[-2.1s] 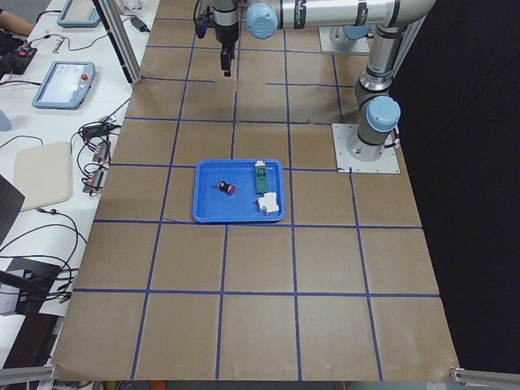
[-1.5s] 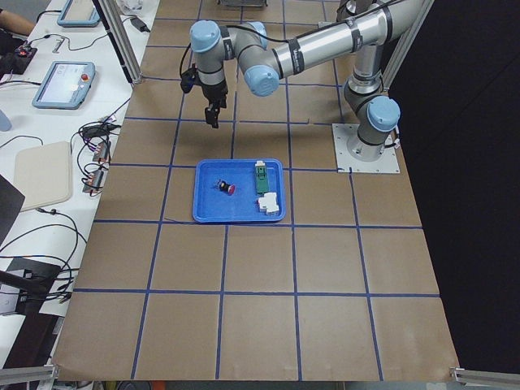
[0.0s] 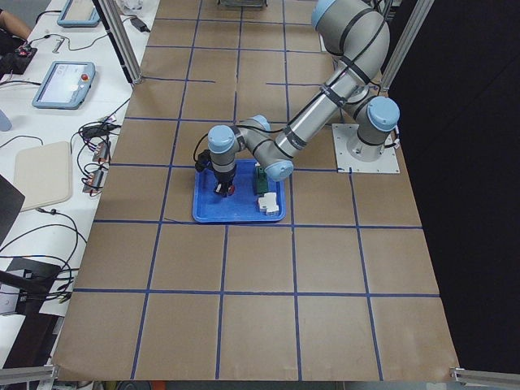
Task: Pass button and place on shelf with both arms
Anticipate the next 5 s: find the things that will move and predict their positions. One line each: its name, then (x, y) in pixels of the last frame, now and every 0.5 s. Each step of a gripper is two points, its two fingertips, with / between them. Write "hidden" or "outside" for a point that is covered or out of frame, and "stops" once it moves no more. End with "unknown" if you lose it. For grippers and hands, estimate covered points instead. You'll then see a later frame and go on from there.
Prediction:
red and black push button: (225, 187) (220, 161) (215, 134) (217, 85) hidden hidden hidden hidden hidden hidden hidden
robot's left gripper: (225, 197)/(231, 185) (220, 185)/(225, 180) (211, 145)/(218, 142) (212, 88)/(219, 87) (223, 38)/(230, 38) (239, 14)/(246, 14) outside outside outside outside outside

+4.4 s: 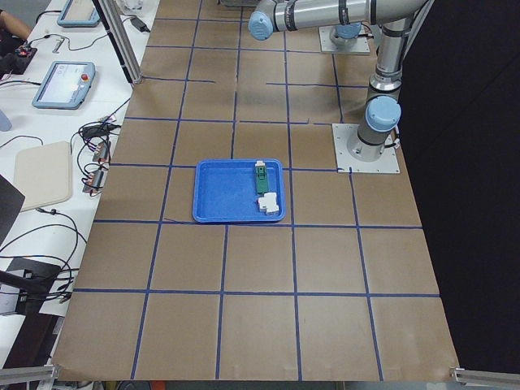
robot's left gripper: outside outside outside outside outside outside outside outside (236, 4)/(257, 1) (234, 43)/(253, 34) (234, 64)/(251, 52)

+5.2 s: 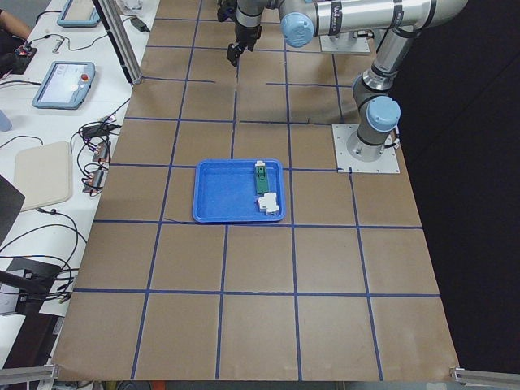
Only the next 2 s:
robot's left gripper: (235, 68)/(249, 54) (242, 78)/(251, 62) (249, 81)/(254, 64) stops

